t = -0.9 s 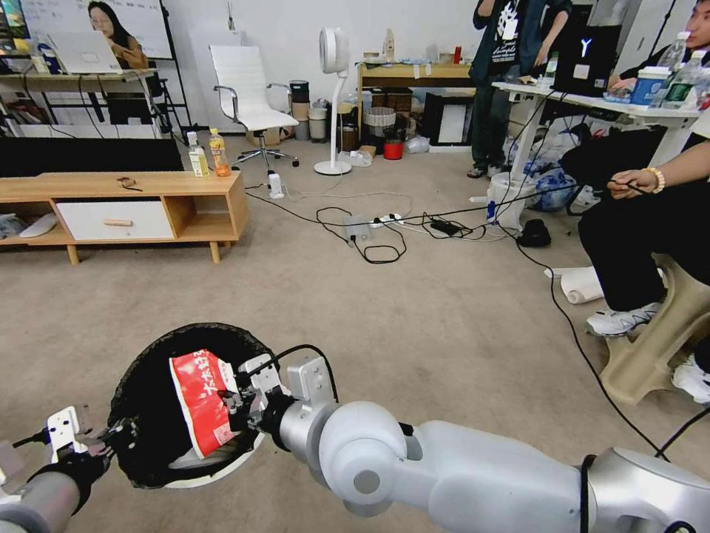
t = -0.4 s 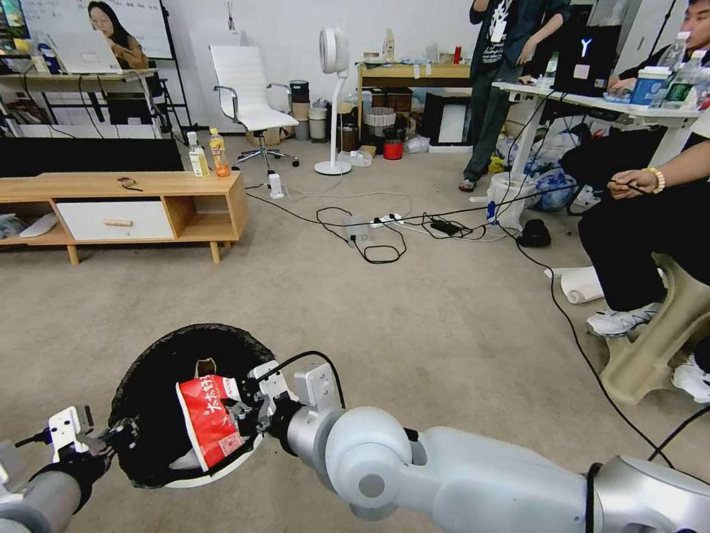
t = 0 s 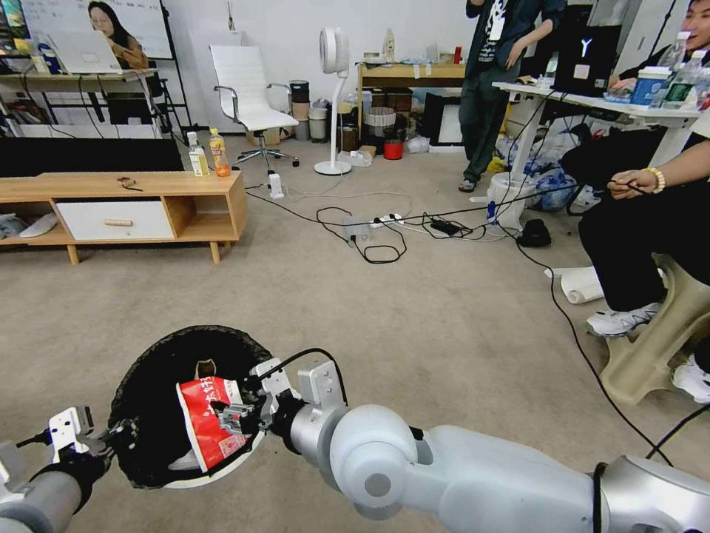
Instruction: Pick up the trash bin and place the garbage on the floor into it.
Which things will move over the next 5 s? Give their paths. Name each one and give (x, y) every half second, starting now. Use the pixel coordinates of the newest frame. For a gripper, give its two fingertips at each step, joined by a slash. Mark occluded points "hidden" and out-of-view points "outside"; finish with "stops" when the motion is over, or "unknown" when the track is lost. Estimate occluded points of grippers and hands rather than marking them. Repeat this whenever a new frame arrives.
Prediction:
white trash bin with black liner: (194, 408) (193, 408) (191, 413) (176, 430) (185, 437) (192, 442) (194, 443) (197, 443) (196, 443) stops
red and white paper bag: (214, 421) (215, 422) (213, 428) (201, 440) (212, 448) (219, 453) (222, 453) (224, 453) (223, 453) (221, 456) (221, 459)
robot's left gripper: (140, 414)/(141, 413) (141, 414)/(142, 414) (137, 419)/(138, 419) (120, 438)/(121, 438) (123, 448)/(124, 447) (131, 450)/(132, 449) (136, 447)/(137, 447) (136, 448)/(138, 447) (135, 450)/(136, 449) (133, 453)/(135, 452) (131, 456)/(132, 456)
robot's right gripper: (251, 390)/(214, 408) (280, 361)/(226, 383) (307, 309)/(253, 323) (412, 208)/(362, 208) (531, 184)/(483, 179) (627, 252)/(547, 254) (612, 318)/(533, 315) (584, 334)/(512, 329) (577, 334)/(507, 330) stops

